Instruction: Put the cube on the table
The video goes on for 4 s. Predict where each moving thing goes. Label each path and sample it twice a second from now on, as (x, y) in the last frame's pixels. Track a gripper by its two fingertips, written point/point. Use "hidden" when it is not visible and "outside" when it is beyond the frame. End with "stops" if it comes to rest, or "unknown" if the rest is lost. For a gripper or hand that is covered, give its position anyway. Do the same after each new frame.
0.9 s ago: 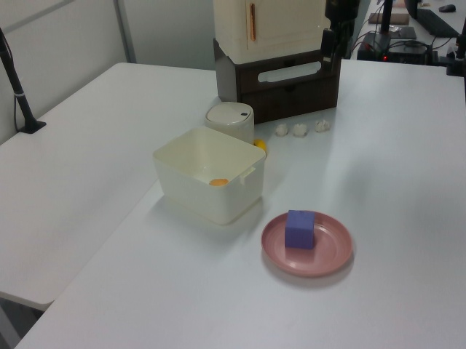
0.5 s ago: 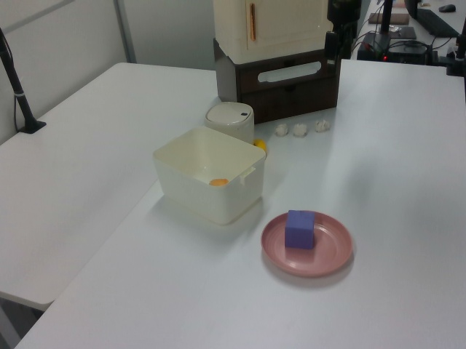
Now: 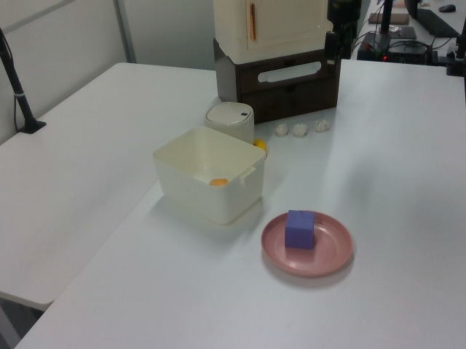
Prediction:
purple cube: (299, 230) (299, 230) (299, 230) (299, 230) (299, 230) (299, 226) (309, 175) (318, 161) (310, 166)
gripper: (345, 59)/(332, 72) (338, 73)/(328, 87) (319, 127)/(316, 146) (307, 179)/(305, 202) (303, 209)/(300, 234) (297, 225)/(295, 242) (306, 170)/(306, 184) (320, 146)/(319, 159) (336, 78)/(331, 94)

